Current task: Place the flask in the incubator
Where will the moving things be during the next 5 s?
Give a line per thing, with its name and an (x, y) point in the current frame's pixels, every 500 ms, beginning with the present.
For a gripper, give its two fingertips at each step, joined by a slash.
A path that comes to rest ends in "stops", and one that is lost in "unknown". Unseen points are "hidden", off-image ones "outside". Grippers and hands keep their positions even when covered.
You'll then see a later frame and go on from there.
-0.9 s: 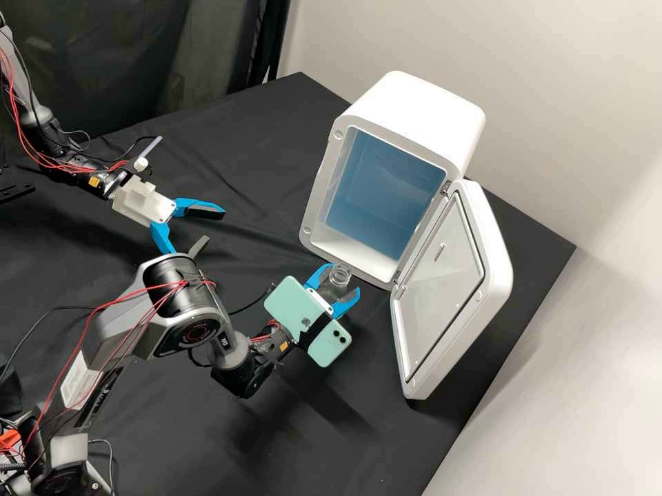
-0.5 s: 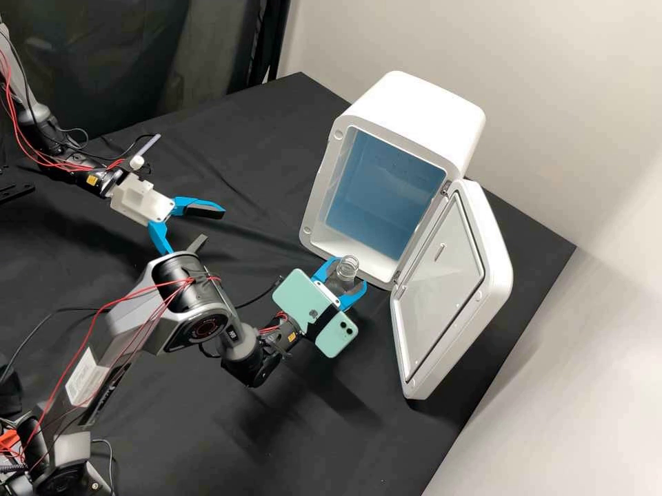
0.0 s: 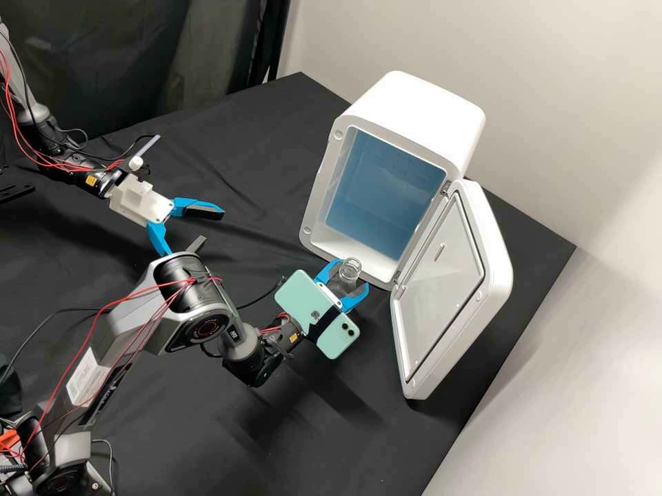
clear glass flask: (344, 280) (344, 280) (342, 276) (340, 261) (341, 238) (345, 241) (349, 247) (351, 246) (352, 245) (353, 245) (357, 244)
right gripper: (340, 260)/(367, 284) (340, 260)/(367, 284) (338, 256)/(364, 280) (336, 242)/(362, 265) (337, 219)/(362, 242) (341, 223)/(366, 245) (345, 229)/(369, 250) (347, 228)/(371, 250) (347, 228)/(371, 249) (349, 228)/(373, 249) (353, 227)/(376, 248)

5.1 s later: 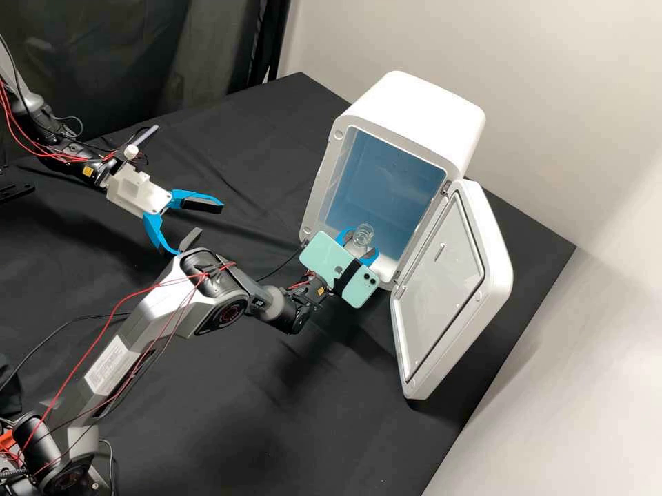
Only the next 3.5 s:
right gripper: (354, 227)/(376, 248) (355, 225)/(378, 246) (357, 224)/(380, 245) (361, 220)/(384, 241) (361, 221)/(383, 241) (358, 219)/(382, 240) (354, 216)/(386, 243) (349, 213)/(391, 247)

